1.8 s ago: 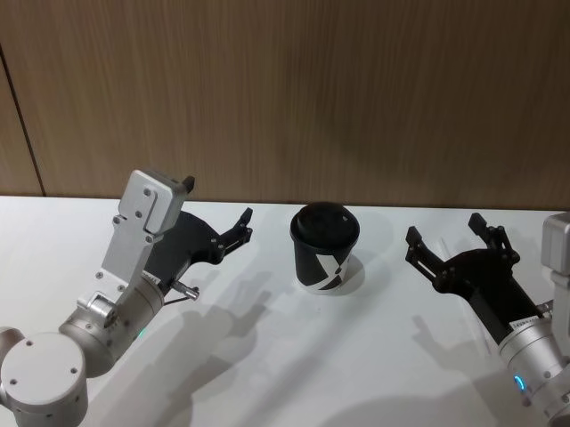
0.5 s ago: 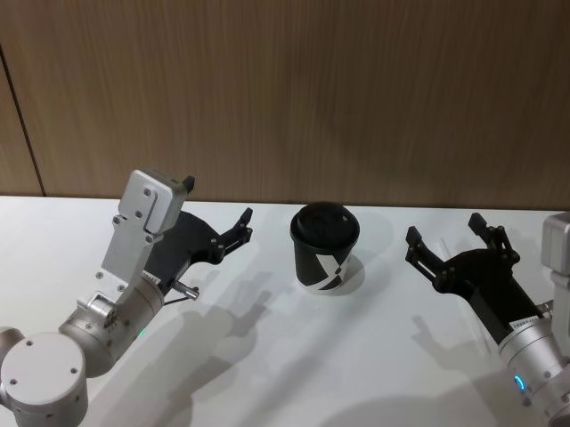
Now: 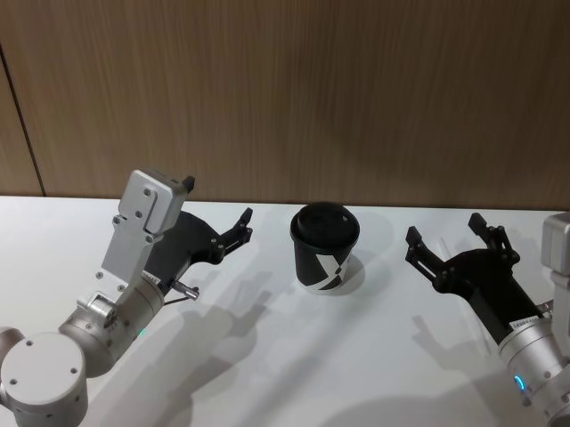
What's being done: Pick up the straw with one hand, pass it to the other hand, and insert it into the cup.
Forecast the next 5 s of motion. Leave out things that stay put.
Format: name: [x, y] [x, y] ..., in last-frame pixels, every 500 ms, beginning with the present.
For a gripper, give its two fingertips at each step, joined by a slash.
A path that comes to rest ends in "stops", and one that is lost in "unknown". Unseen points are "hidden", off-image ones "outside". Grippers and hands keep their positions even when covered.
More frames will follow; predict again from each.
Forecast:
robot's right gripper: [412, 231]/[473, 217] [419, 235]/[480, 220] [441, 261]/[500, 243] [450, 287]/[506, 273] [449, 302]/[503, 290] [446, 311]/[500, 298] [444, 316]/[497, 305] [441, 324]/[494, 312] [439, 327]/[491, 315] [439, 329]/[490, 317] [447, 327]/[482, 319]

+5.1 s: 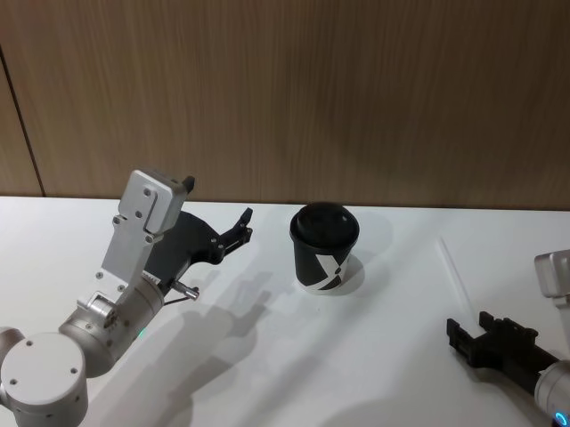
white straw: [464, 297] [443, 292] [444, 291] [450, 260] [456, 228] [444, 205] [420, 196] [401, 190] [391, 188] stops
robot's right gripper: [450, 326]/[480, 319] [463, 325]/[470, 324] [468, 324]/[470, 324] [481, 303]/[483, 302] [493, 265]/[494, 264] [486, 239]/[487, 238] [463, 230]/[464, 228] [447, 225]/[448, 223] [439, 224]/[440, 222] stops

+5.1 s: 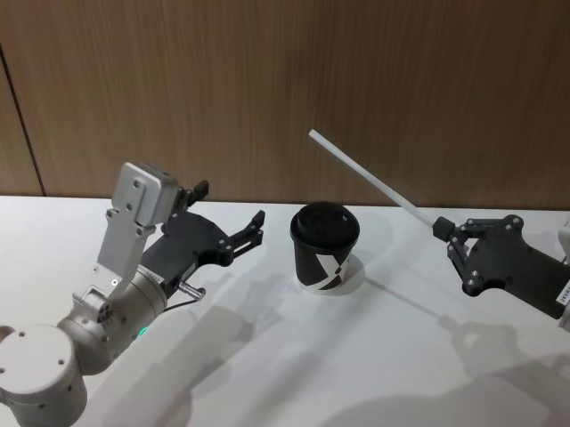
robot's left gripper: [206, 184]/[260, 214] [236, 188]/[286, 215] [265, 181]/[310, 199] [289, 170]/[329, 176] [301, 175]/[339, 172] [326, 177]/[362, 170] [339, 171]/[374, 161] [347, 166]/[381, 155] [353, 162]/[381, 153] [361, 160]/[372, 156] [363, 160]/[366, 159]

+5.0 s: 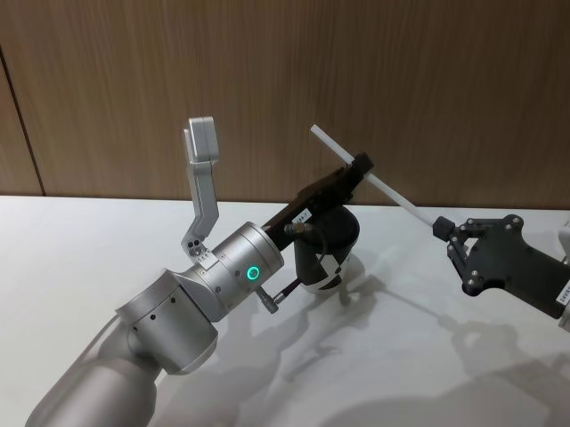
white straw: [386, 188] [383, 189] [383, 189] [378, 189] [370, 165] [364, 139] [354, 130] [344, 128] [338, 134] [335, 141] [334, 147]
robot's left gripper: [363, 160]/[366, 159] [363, 160]/[364, 160] [363, 160]/[364, 160] [361, 158]/[362, 158] [359, 133]/[361, 133] [360, 106]/[362, 107] [355, 101]/[357, 102] [346, 98]/[348, 100] [343, 110]/[345, 111] [340, 117]/[342, 119] [340, 121]/[342, 123]
robot's right gripper: [435, 225]/[437, 223] [430, 228]/[438, 217] [418, 238]/[444, 205] [412, 249]/[453, 196] stops

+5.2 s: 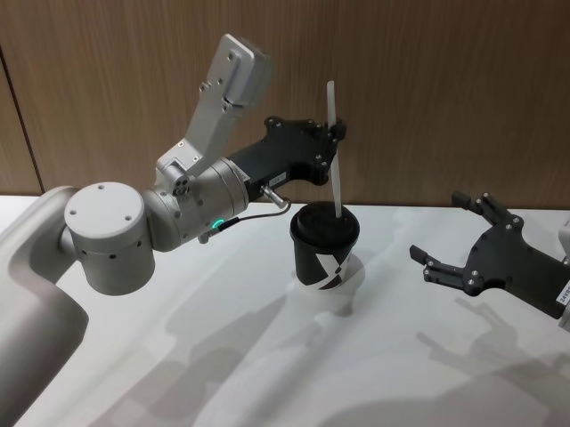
white straw: [334, 149] [335, 157] [334, 167] [336, 180] [340, 188] stops
robot's left gripper: [339, 124]/[341, 125] [339, 133]/[341, 134] [339, 146]/[341, 148] [335, 153]/[342, 158] [327, 148]/[354, 167] [316, 145]/[361, 177] [302, 144]/[347, 176] [290, 126]/[338, 157] [293, 99]/[344, 129] [295, 88]/[347, 116] [295, 87]/[348, 115]
robot's right gripper: [412, 249]/[453, 196] [412, 249]/[453, 196] [412, 249]/[453, 196] [412, 249]/[453, 196] [412, 249]/[453, 196] [413, 240]/[456, 188] [429, 163]/[482, 117] [437, 113]/[492, 74] [419, 116]/[467, 78] [401, 116]/[446, 78] [391, 114]/[436, 77]

